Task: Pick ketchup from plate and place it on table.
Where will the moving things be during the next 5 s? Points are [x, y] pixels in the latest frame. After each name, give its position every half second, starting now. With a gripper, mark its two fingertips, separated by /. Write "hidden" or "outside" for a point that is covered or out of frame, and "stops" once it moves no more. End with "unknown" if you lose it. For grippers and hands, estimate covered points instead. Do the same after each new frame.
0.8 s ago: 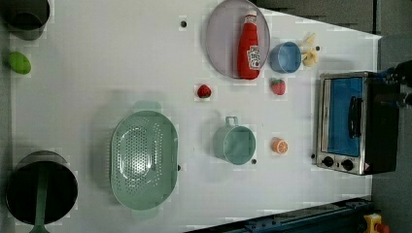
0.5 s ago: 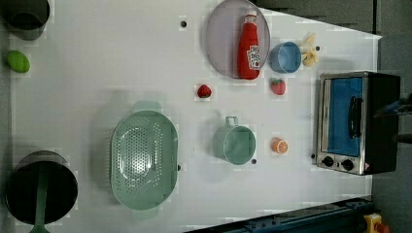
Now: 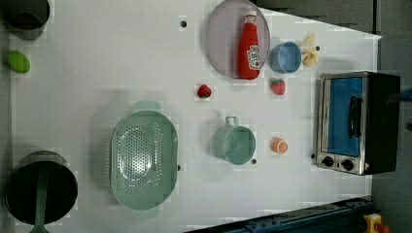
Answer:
red ketchup bottle: [249, 48] [249, 48] [249, 48] [249, 48] [248, 46] [248, 44] [273, 47] [347, 51] [354, 83] [307, 110] [282, 110]
black robot gripper: [387, 101]/[406, 126] [314, 93]/[336, 108] [263, 79]/[286, 88] [249, 63]/[268, 67] [240, 59]/[255, 61] [238, 58]/[253, 60] [263, 61]/[277, 63] [335, 65]/[349, 68] [341, 95]/[355, 99] [298, 119]/[311, 121] [274, 119]/[288, 121]

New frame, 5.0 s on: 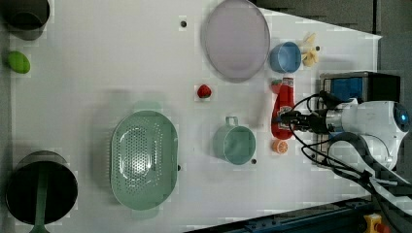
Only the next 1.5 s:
red ketchup bottle: [283, 110] [268, 108] stops
black robot gripper: [274, 119]/[286, 121] [283, 115]/[302, 125] [323, 106]/[341, 122] [362, 97]/[381, 119]

